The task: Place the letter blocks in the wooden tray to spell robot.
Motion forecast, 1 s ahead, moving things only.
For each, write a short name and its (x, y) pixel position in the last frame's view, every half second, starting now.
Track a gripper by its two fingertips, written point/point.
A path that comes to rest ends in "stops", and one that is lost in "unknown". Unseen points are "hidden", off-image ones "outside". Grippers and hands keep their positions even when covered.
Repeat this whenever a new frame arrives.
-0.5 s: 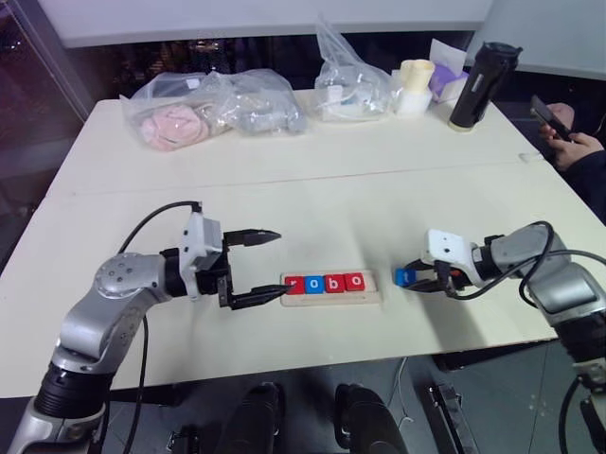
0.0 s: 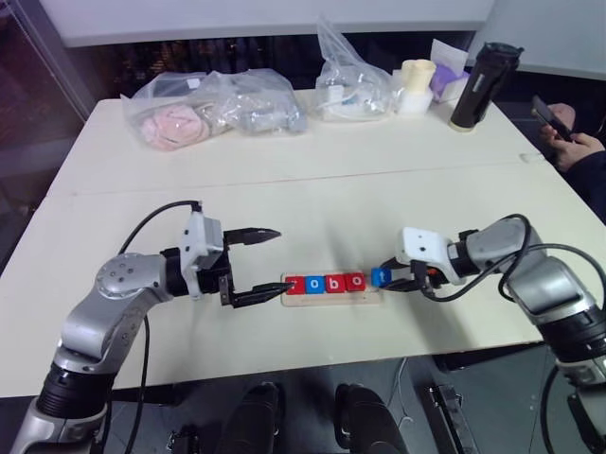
blue letter t block: (382, 277) (374, 280) (369, 282)
right gripper: (379, 268)/(380, 288) (370, 271)/(372, 291) (365, 272)/(366, 293)

